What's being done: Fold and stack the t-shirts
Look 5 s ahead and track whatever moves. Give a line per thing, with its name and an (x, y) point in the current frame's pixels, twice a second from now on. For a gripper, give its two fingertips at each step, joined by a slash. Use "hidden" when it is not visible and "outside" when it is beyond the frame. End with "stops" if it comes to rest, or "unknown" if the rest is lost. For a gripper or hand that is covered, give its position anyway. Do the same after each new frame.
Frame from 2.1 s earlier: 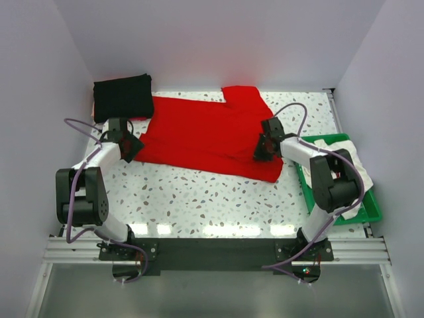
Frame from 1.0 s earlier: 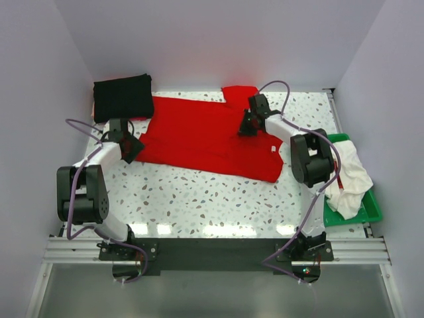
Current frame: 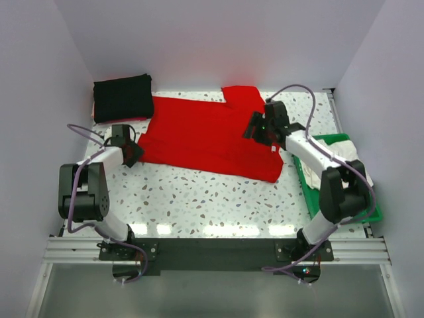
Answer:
red t-shirt: (212, 134) (212, 134) (212, 134) (211, 135) (213, 150) (214, 165) (213, 173) (213, 173) (213, 173) (212, 170) (211, 166)
robot's left gripper: (135, 161)/(141, 154) (137, 159)/(137, 159) (137, 159)/(137, 159) (134, 160)/(134, 160) (124, 171)/(124, 171) (121, 182)/(124, 177) (122, 170)/(132, 159) (128, 164)/(137, 156) (139, 176)/(146, 170) (144, 170)/(149, 166) (137, 166)/(146, 156)
robot's right gripper: (243, 136)/(255, 140) (261, 176)/(273, 181) (264, 178)/(276, 184) (272, 175)/(272, 175) (277, 178)/(277, 178) (284, 197)/(289, 199) (276, 175)/(293, 182) (263, 166)/(278, 170) (256, 186)/(270, 189) (252, 186)/(266, 189) (249, 181)/(264, 184)

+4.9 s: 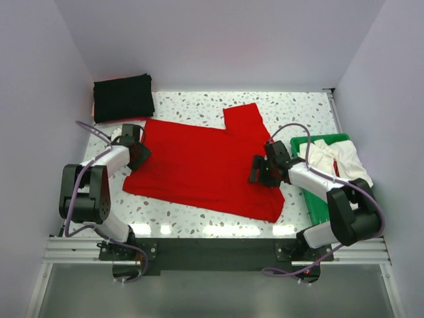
robot's left gripper: (138, 166)/(147, 157) (133, 166)/(138, 160) (133, 174)/(137, 169) (134, 171)/(134, 171) (133, 164)/(133, 164) (130, 169)/(139, 159) (139, 176)/(141, 174) (140, 183)/(141, 183) (138, 192)/(138, 191) (138, 195)/(139, 193) (131, 171)/(138, 161)
robot's right gripper: (249, 181)/(264, 184) (249, 181)/(264, 184) (249, 181)/(264, 184) (248, 181)/(263, 184) (248, 181)/(263, 184) (249, 181)/(263, 184) (246, 182)/(261, 184) (235, 173)/(251, 174) (236, 169)/(252, 169) (238, 188)/(254, 189) (236, 165)/(253, 166)

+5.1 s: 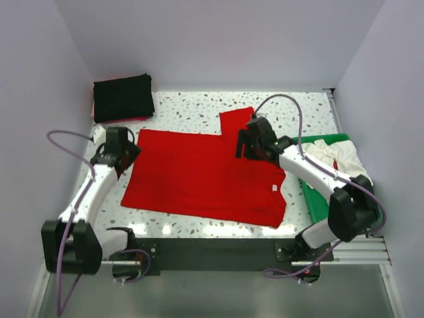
robot's left gripper: (130, 159)/(137, 151) (137, 130)/(141, 127) (140, 134)/(145, 130) (138, 132)/(143, 128) (140, 125)/(146, 121) (141, 131)/(146, 128) (144, 130)/(144, 130) (145, 129)/(145, 129) (145, 129)/(145, 129) (142, 130)/(142, 130) (142, 126)/(142, 126)
robot's right gripper: (237, 153)/(254, 155) (242, 127)/(256, 130) (243, 124)/(257, 127) (244, 124)/(258, 128) (244, 124)/(258, 128) (246, 124)/(260, 129) (249, 121)/(263, 125) (251, 111)/(264, 114) (247, 113)/(250, 114) (249, 111)/(249, 111) (252, 93)/(252, 93)

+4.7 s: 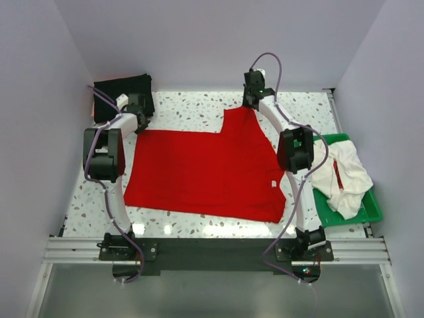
robot's left gripper: (141, 128)/(141, 128) (139, 122)/(139, 122) (136, 125)/(136, 125) (135, 137)/(135, 137) (135, 148)/(135, 148) (135, 153)/(135, 153) (132, 154)/(132, 154) (129, 165)/(134, 159) (136, 157)/(140, 152) (140, 161)/(145, 157) (141, 161)/(145, 158)
robot's right gripper: (250, 103)/(250, 103) (256, 94)/(256, 94) (264, 117)/(264, 117) (261, 144)/(261, 144) (266, 155)/(266, 155) (266, 169)/(266, 169) (266, 170)/(266, 170) (260, 175)/(268, 177) (253, 164)/(263, 165) (249, 163)/(259, 164) (248, 162)/(253, 163)

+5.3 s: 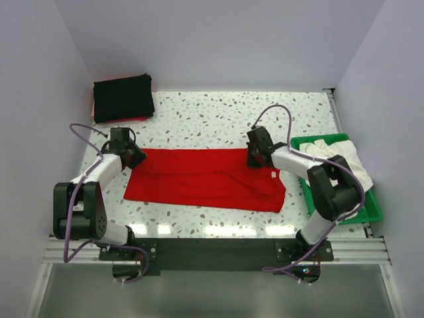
red t-shirt: (206, 178) (206, 178) (207, 178) (207, 178) (207, 178) (207, 173) (206, 167) (206, 163) (205, 158) (209, 157) (218, 159)
robot's left gripper: (141, 161)/(145, 158) (141, 161)/(145, 158) (141, 161)/(145, 158) (141, 162)/(145, 158) (140, 171)/(143, 168) (141, 174)/(143, 171) (152, 186)/(154, 184) (168, 188)/(174, 184) (173, 174)/(173, 174) (179, 191)/(179, 191) (207, 204)/(208, 204)
robot's right gripper: (249, 164)/(249, 164) (238, 171)/(238, 171) (228, 188)/(228, 188) (230, 185)/(239, 184) (242, 182)/(252, 181) (249, 177)/(259, 179) (230, 129)/(239, 129) (224, 119)/(241, 117) (231, 117)/(244, 118) (233, 130)/(242, 131) (228, 120)/(244, 118)

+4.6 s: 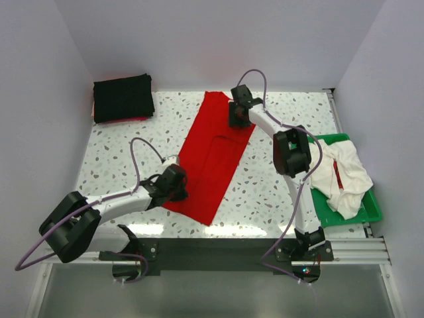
red t-shirt: (211, 158) (221, 160) (221, 160) (221, 160) (220, 162) stops
robot's left gripper: (187, 195)/(187, 195) (206, 204)/(210, 204) (192, 177)/(196, 176) (190, 193)/(192, 193) (188, 199)/(190, 198) (179, 203)/(184, 203) (179, 211)/(184, 210) (181, 214)/(184, 213) stops
robot's right gripper: (233, 126)/(242, 126) (228, 119)/(245, 118) (239, 133)/(256, 134) (230, 204)/(246, 201) (240, 210)/(255, 208) (237, 217)/(246, 214) (234, 225)/(242, 222) (235, 225)/(238, 223) (239, 227)/(242, 226) (236, 224)/(242, 222) (239, 224)/(241, 224)

